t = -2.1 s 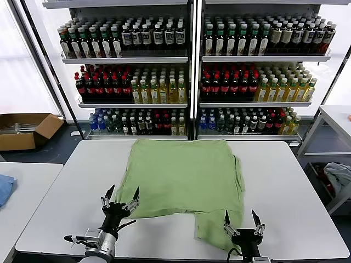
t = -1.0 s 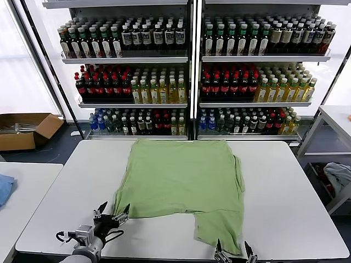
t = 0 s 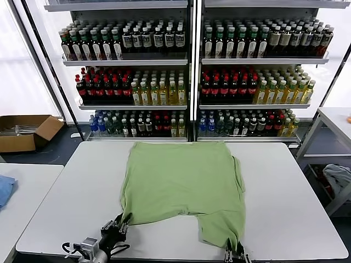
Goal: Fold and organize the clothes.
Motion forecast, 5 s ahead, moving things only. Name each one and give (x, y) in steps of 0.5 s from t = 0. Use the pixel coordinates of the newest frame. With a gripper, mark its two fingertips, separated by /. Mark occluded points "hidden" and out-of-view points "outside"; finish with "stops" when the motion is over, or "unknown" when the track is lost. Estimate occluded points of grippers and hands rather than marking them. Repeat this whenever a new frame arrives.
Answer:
green polo shirt: (185, 184) (185, 183) (185, 178) (183, 166) (182, 163) (182, 163) (182, 163) (182, 163) (182, 164) (182, 168) (186, 182)
robot's left gripper: (126, 220)/(132, 221) (128, 216)/(130, 216) (127, 185)/(128, 185) (128, 161)/(129, 161) (133, 158)/(134, 158) (121, 162)/(131, 162) (116, 167)/(135, 168) (115, 172)/(134, 173) (117, 176)/(132, 177) (124, 181)/(127, 181) (121, 184)/(122, 184)
robot's right gripper: (233, 251)/(229, 250) (233, 236)/(231, 236) (238, 194)/(237, 194) (234, 164)/(233, 164) (228, 158)/(226, 158) (232, 162)/(219, 160) (249, 181)/(229, 177) (250, 191)/(229, 187) (242, 191)/(228, 189) (238, 194)/(236, 194) (242, 203)/(240, 203)

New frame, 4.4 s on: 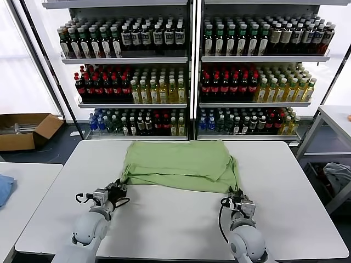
green polo shirt: (182, 165) (185, 179) (189, 193) (190, 199) (190, 203) (190, 206) stops
robot's left gripper: (123, 180)/(128, 180) (122, 182)/(123, 182) (122, 209)/(123, 209) (118, 223)/(128, 226) (114, 192)/(137, 195) (125, 167)/(145, 171) (128, 163)/(146, 167) (125, 167)/(142, 171) (127, 173)/(141, 176) (135, 179)/(139, 179) (140, 172)/(141, 172)
robot's right gripper: (238, 194)/(233, 193) (241, 199)/(240, 198) (254, 233)/(251, 233) (271, 238)/(254, 235) (274, 203)/(249, 198) (240, 165)/(220, 166) (233, 152)/(216, 153) (229, 156)/(212, 157) (227, 164)/(212, 165) (223, 169)/(217, 169) (221, 165)/(220, 165)

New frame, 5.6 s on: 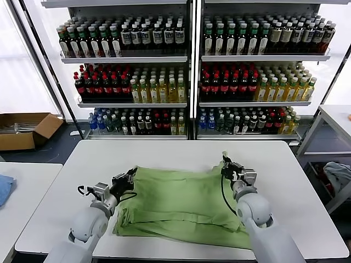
green polo shirt: (188, 206) (188, 214) (188, 216) (189, 219) (190, 222) (190, 222) (190, 222) (166, 219) (92, 207) (97, 207) (106, 210)
robot's left gripper: (136, 168)/(137, 168) (132, 183)/(133, 183) (134, 196)/(135, 197) (132, 198)/(139, 201) (117, 196)/(137, 201) (115, 209)/(135, 210) (124, 213)/(131, 213) (100, 205)/(101, 205) (18, 173)/(20, 173) (77, 180)/(78, 181) (121, 184)/(122, 184)
robot's right gripper: (226, 159)/(225, 159) (241, 183)/(239, 183) (249, 202)/(247, 202) (251, 211)/(244, 210) (259, 195)/(236, 193) (263, 179)/(237, 178) (263, 173)/(236, 172) (263, 165)/(237, 164) (263, 165)/(237, 164) (266, 172)/(240, 170) (266, 183)/(241, 180)

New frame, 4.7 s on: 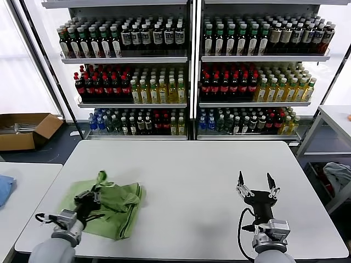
green polo shirt: (103, 209) (108, 210) (109, 211) (110, 211) (111, 211) (111, 211) (113, 211) (115, 211) (111, 209) (87, 198) (85, 189)
robot's left gripper: (101, 181)/(103, 182) (128, 188)/(129, 188) (138, 200)/(139, 201) (138, 202)/(146, 205) (111, 178)/(133, 180) (72, 190)/(95, 192) (71, 200)/(92, 200) (86, 203)/(96, 203) (90, 204)/(92, 204) (59, 186)/(61, 186) (67, 167)/(69, 167)
robot's right gripper: (267, 177)/(241, 174) (265, 186)/(240, 183) (265, 190)/(239, 187) (264, 188)/(238, 186) (257, 183)/(232, 182) (254, 181)/(230, 180) (253, 184)/(229, 183) (255, 186)/(230, 185) (257, 185)/(232, 184) (257, 185)/(233, 184) (258, 191)/(234, 188)

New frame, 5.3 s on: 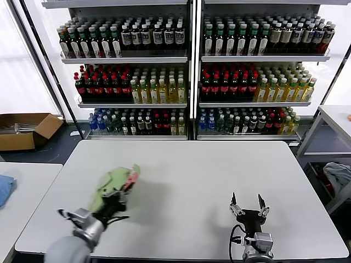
green polo shirt: (114, 192) (138, 195) (163, 198) (168, 199) (168, 198) (187, 195) (194, 193) (194, 193) (194, 195) stops
robot's left gripper: (128, 181)/(130, 181) (179, 182)/(182, 183) (175, 176)/(190, 179) (131, 174)/(152, 176) (120, 175)/(142, 176) (118, 177)/(140, 178) (114, 179)/(137, 180) (109, 184)/(132, 184) (108, 189)/(132, 188) (103, 185)/(127, 185) (96, 179)/(121, 177)
robot's right gripper: (258, 196)/(233, 194) (251, 200)/(227, 199) (234, 198)/(212, 195) (200, 204)/(181, 199) (195, 206)/(188, 204) (216, 199)/(214, 199) (224, 176)/(212, 177) (198, 167)/(178, 172) (196, 177)/(177, 182) (199, 172)/(179, 177) (219, 165)/(196, 168)

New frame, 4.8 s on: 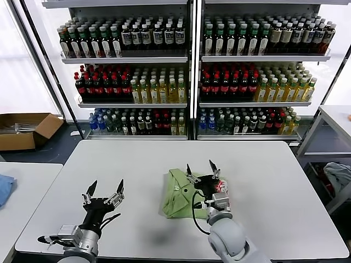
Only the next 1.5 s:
robot's left gripper: (99, 181)/(123, 180) (95, 179)/(120, 177) (92, 178)/(117, 176) (87, 182)/(111, 179)
robot's right gripper: (208, 162)/(186, 166) (233, 173)/(210, 175) (246, 180)/(221, 181) (257, 183)/(233, 182)

